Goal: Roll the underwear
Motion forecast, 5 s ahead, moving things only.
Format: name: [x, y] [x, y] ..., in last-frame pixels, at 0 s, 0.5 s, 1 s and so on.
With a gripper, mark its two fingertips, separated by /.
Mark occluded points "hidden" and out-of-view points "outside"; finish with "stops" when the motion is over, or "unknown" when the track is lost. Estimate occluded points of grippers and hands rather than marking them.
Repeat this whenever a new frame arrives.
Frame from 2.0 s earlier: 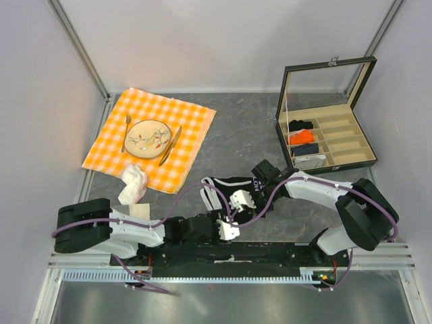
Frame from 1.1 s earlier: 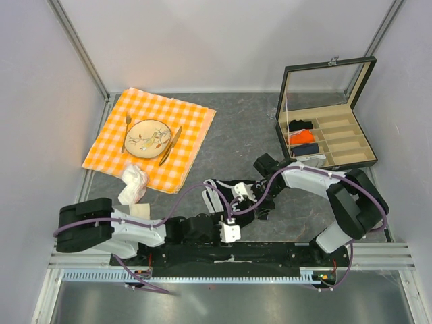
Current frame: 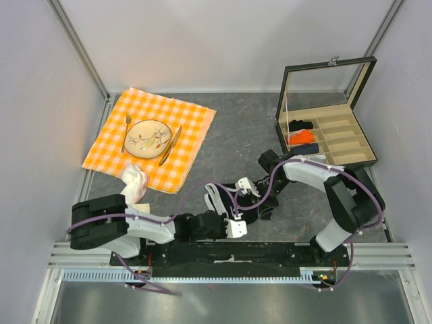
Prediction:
black underwear with white trim: [237, 202] [237, 199] [236, 197] [236, 195] [236, 197] [237, 199] [238, 201] [241, 210] [240, 211] [240, 206] [236, 203]
robot's left gripper: [233, 224]/[233, 224] [230, 217]/[230, 217] [230, 213]/[230, 213] [230, 211]/[230, 211] [230, 213]/[230, 213] [230, 216]/[230, 216] [228, 217]/[230, 218] [231, 201]/[234, 202] [236, 210]/[236, 210] [236, 210]/[237, 211] [231, 205]/[235, 207]
robot's right gripper: [258, 216]/[257, 215] [255, 212]/[254, 210] [253, 205]/[253, 203] [252, 199]/[252, 197] [258, 206]/[256, 200] [250, 218]/[244, 202] [246, 214]/[246, 214] [255, 222]/[255, 222] [251, 216]/[251, 216] [248, 204]/[248, 204] [244, 201]/[244, 200]

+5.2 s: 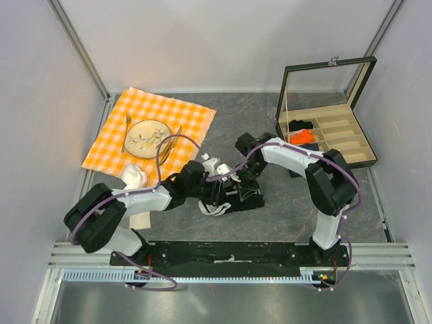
black underwear with white trim: [233, 201] [232, 201] [232, 200] [230, 199] [228, 199] [227, 199] [225, 199] [222, 197] [234, 191] [241, 185] [244, 178]
robot's left gripper: [224, 200]/[230, 202] [208, 182]/[217, 185] [206, 189]/[213, 192] [212, 191]/[218, 193] [224, 186]/[226, 187] [216, 199]/[221, 201] [210, 199]/[216, 200] [201, 188]/[210, 190] [204, 198]/[214, 199] [222, 192]/[231, 191] [226, 171]/[234, 170]
robot's right gripper: [241, 200]/[240, 198] [240, 199]/[239, 197] [235, 193]/[235, 193] [230, 190]/[230, 190] [238, 184]/[238, 179] [234, 184]/[235, 177] [232, 190]/[232, 180] [228, 192]/[228, 185] [246, 188]/[246, 188] [247, 186]/[255, 181] [262, 192]/[257, 175]

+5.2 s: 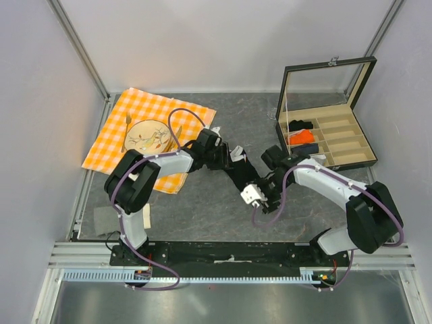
black underwear with white trim: [246, 176] [244, 175] [242, 173] [244, 180] [248, 192] [250, 198] [251, 198] [252, 192] [253, 186] [250, 182] [250, 188]
robot's left gripper: [225, 167]/[233, 166] [221, 163]/[230, 163] [216, 180]/[225, 186] [225, 212]/[230, 226] [239, 215]/[244, 231] [249, 214]/[253, 226] [250, 219]/[250, 219] [250, 211]/[250, 211] [251, 206]/[251, 206] [247, 203]/[250, 202] [225, 215]/[230, 223]
robot's right gripper: [262, 212]/[251, 197] [257, 203]/[248, 188] [256, 200]/[250, 189] [249, 193]/[249, 193] [254, 219]/[254, 219] [252, 220]/[252, 220] [255, 211]/[254, 205] [266, 204]/[261, 192] [263, 214]/[256, 200] [258, 204]/[256, 199] [258, 212]/[257, 210]

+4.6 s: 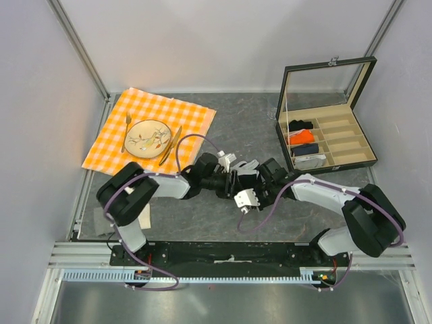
black underwear with white trim: [249, 181] [251, 192] [254, 200] [254, 200] [253, 196] [252, 192] [251, 189] [249, 194] [251, 201] stops
robot's left gripper: [242, 199]/[248, 199] [226, 225]/[230, 236] [251, 214]/[253, 229] [251, 213]/[252, 218] [250, 215]/[250, 215] [250, 208]/[250, 208] [247, 206]/[247, 206] [231, 211]/[235, 221] [246, 210]/[249, 227] [251, 209]/[252, 223] [249, 207]/[250, 223]
robot's right gripper: [257, 202]/[256, 200] [258, 215]/[257, 214] [258, 218]/[258, 217] [258, 218]/[257, 217] [266, 198]/[264, 192] [265, 214]/[259, 198] [258, 209]/[254, 199] [256, 208]/[255, 205] [258, 215]/[257, 213] stops

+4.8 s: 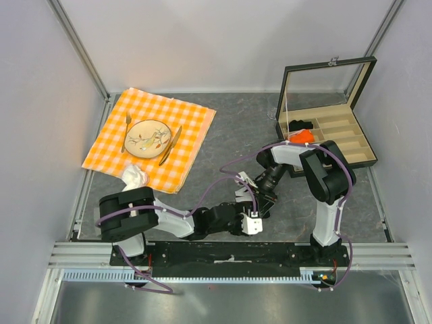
black underwear with white trim: [252, 203] [253, 202] [256, 201] [259, 196] [257, 196] [254, 199] [253, 201] [255, 201] [257, 198] stops
robot's left gripper: [249, 208]/[251, 223] [252, 214]/[252, 215] [251, 211]/[251, 211] [252, 204]/[252, 204] [246, 199]/[250, 201] [225, 202]/[233, 209] [236, 199]/[245, 206] [246, 201]/[246, 201] [246, 199]/[246, 199] [247, 199]/[247, 199] [243, 196]/[247, 198]
robot's right gripper: [259, 216]/[258, 214] [260, 215]/[258, 212] [269, 195]/[267, 185] [264, 214]/[256, 196] [259, 202]/[257, 197] [257, 206]/[256, 202] [258, 209]/[256, 205] [260, 210]/[258, 203] [260, 196]/[259, 182] [257, 197]/[262, 187] [258, 196]/[258, 196]

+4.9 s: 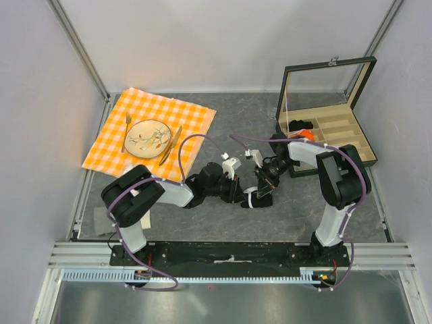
black underwear with white trim: [257, 198] [274, 183] [317, 140] [349, 138] [353, 154] stops
robot's left gripper: [245, 197]/[247, 198] [227, 179]/[236, 185] [216, 187]/[224, 195] [220, 193]/[228, 200] [230, 190]/[237, 197] [232, 192]/[239, 198] [232, 191]/[239, 198] [231, 190]/[238, 196] [229, 191]/[236, 197] [207, 167]/[221, 177] [147, 164]/[165, 174]
robot's right gripper: [258, 196]/[258, 196] [268, 179]/[268, 179] [325, 129]/[325, 129] [353, 136]/[353, 136] [354, 151]/[354, 151] [351, 153]/[351, 153] [353, 158]/[353, 153] [357, 152]/[359, 143] [356, 155]/[356, 155] [361, 138]/[365, 131] [329, 129]/[349, 119]

